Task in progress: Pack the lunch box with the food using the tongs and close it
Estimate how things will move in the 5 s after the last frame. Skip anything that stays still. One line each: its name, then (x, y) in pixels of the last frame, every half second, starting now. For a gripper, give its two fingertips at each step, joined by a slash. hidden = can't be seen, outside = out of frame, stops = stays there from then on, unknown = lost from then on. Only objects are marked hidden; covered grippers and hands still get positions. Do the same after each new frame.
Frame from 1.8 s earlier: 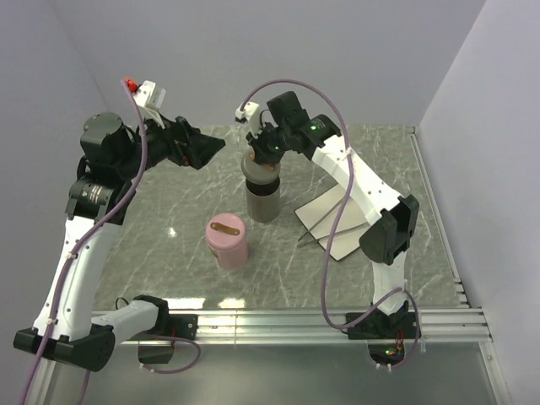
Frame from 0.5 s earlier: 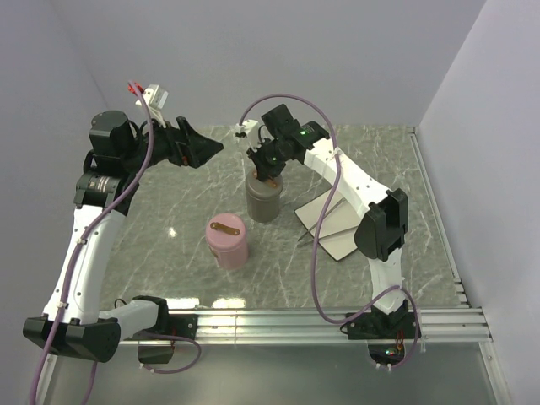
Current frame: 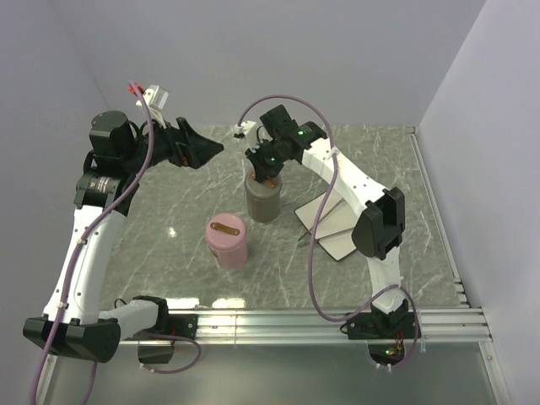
robot's left gripper: (201, 139)/(222, 145) (202, 143)/(223, 149) (203, 144)/(223, 150) (204, 146)/(224, 152) (204, 147)/(224, 153) (203, 149)/(223, 154) (200, 151)/(219, 154) (201, 153)/(219, 155) (205, 154)/(220, 155) (213, 167)/(224, 166) (193, 155)/(202, 152)
robot's right gripper: (258, 179)/(258, 179) (258, 179)/(258, 179) (258, 178)/(258, 178) (258, 175)/(258, 175) (260, 175)/(260, 175) (259, 178)/(259, 178) (259, 180)/(259, 180) (256, 183)/(259, 179) (257, 170)/(262, 164) (267, 153)/(277, 146) (257, 163)/(265, 159)

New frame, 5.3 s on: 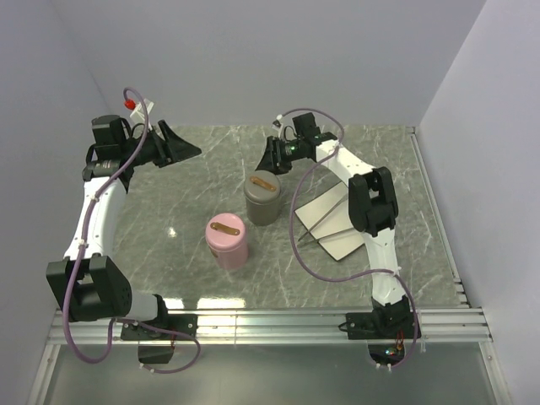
grey lid with brown leather handle: (262, 186) (262, 195) (262, 205) (264, 216) (266, 222) stops
grey cylindrical lunch container: (262, 202) (262, 211) (263, 220) (265, 231) (266, 238) stops
robot's left gripper: (191, 154)/(200, 150) (189, 155)/(199, 151) (189, 154)/(199, 151) (188, 153)/(198, 150) (188, 155)/(199, 153) (182, 170)/(196, 173) (186, 194)/(201, 199) (184, 192)/(201, 200) (198, 206)/(210, 221) (217, 214)/(225, 235) (225, 216)/(232, 239)
robot's right gripper: (254, 174)/(261, 176) (255, 189)/(261, 193) (255, 197)/(260, 200) (258, 207)/(263, 209) (259, 212)/(264, 213) (274, 171)/(281, 168) (262, 208)/(270, 198) (261, 223)/(270, 211) (261, 223)/(270, 211) (274, 199)/(288, 187) (287, 194)/(303, 183)

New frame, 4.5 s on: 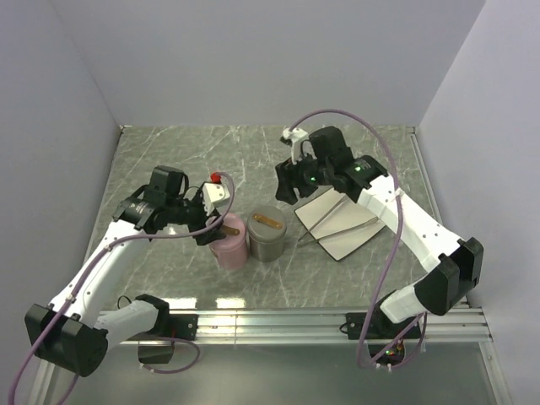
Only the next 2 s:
robot's left gripper: (218, 215)/(225, 236) (225, 216)/(232, 240) (216, 172)/(234, 196) (163, 169)/(188, 167) (158, 195)/(184, 195)
robot's right gripper: (276, 197)/(290, 186) (287, 194)/(303, 183) (314, 180)/(337, 170) (348, 195)/(374, 194) (352, 203)/(379, 204)

